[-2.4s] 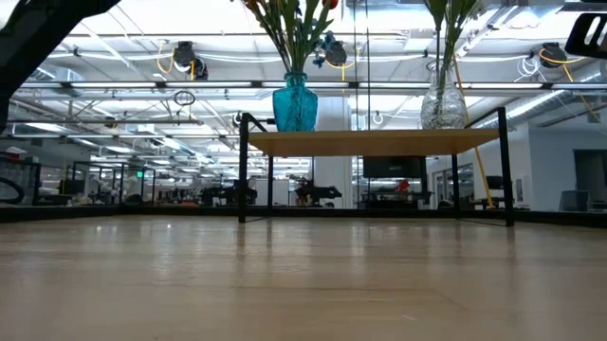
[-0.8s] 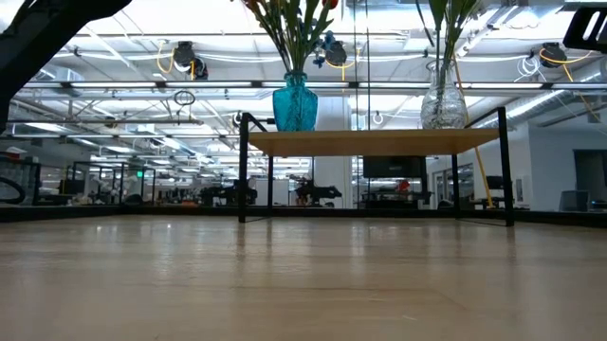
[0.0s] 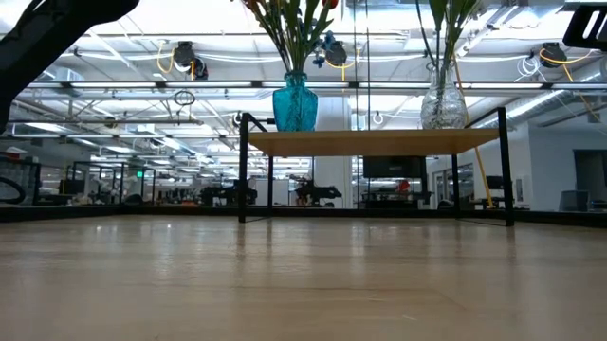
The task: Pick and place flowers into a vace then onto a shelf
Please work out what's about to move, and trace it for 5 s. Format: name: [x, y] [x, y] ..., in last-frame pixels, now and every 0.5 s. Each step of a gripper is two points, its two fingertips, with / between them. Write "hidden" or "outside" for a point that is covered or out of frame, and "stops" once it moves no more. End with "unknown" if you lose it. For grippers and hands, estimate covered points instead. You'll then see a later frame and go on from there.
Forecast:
flower with long green stem: [429, 45] [429, 48] [429, 50] [428, 48] [422, 38] [413, 21] [405, 7] hidden hidden hidden hidden

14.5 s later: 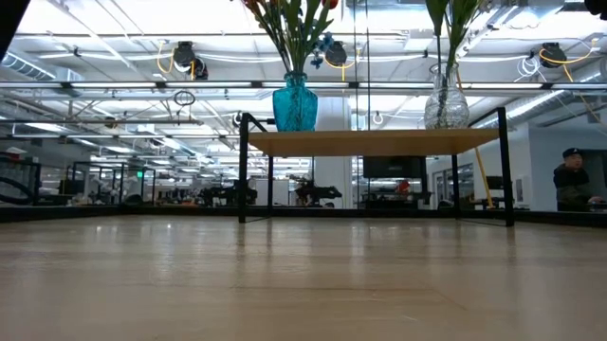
flower with long green stem: hidden hidden hidden [439, 20] [453, 23] [453, 28] [453, 33] [453, 40] [452, 46] stops

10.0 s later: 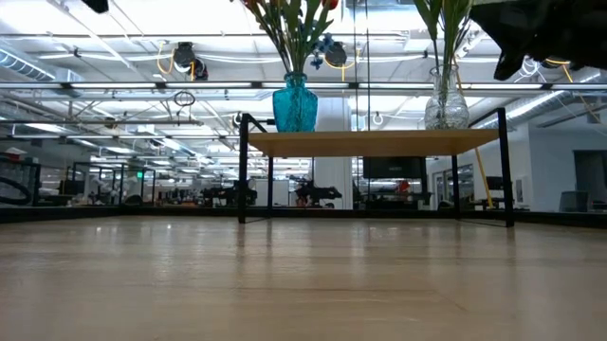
left gripper: outside outside [134, 9]/[132, 5] [136, 15]/[134, 10] [140, 24]/[138, 19] [143, 31]/[141, 26] stops
right gripper: [469, 14]/[470, 9] [464, 33]/[466, 27] [463, 31]/[465, 25] [465, 41]/[467, 36] [468, 59]/[470, 54] [471, 74]/[472, 68] stops

